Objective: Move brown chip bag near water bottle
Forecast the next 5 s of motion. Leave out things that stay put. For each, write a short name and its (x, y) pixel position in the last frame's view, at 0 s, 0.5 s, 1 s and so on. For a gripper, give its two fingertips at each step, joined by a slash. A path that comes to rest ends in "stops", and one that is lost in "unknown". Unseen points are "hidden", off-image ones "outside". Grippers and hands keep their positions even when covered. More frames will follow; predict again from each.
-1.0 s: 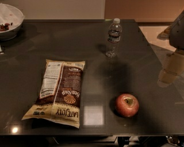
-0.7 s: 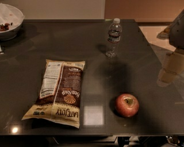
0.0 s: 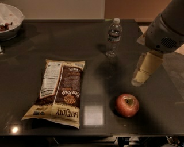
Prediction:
brown chip bag: (58, 92) (58, 92) (58, 92) (58, 92) (58, 92) (58, 92) (58, 92) (59, 88) (61, 80) (70, 73) (82, 67)
robot gripper: (136, 84)/(139, 41) (111, 93)/(121, 50) (87, 103)/(103, 59) (70, 113)/(86, 69) (60, 120)/(76, 77) (56, 123)/(72, 81) (58, 115)/(68, 90) (65, 103)/(69, 94) (76, 88)/(78, 82) (88, 78)/(90, 72) (100, 70)/(102, 65)

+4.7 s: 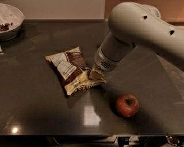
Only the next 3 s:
brown chip bag: (75, 70) (86, 65) (95, 61) (101, 59) (103, 58) stops
clear plastic water bottle: hidden (114, 38) (114, 38) (116, 38) (118, 37) stops
robot gripper: (92, 75)/(94, 69) (104, 68)/(106, 63) (112, 64)/(114, 59) (118, 62)/(120, 56) (120, 61)/(122, 56) (118, 68)/(126, 49) (116, 76)/(130, 42)

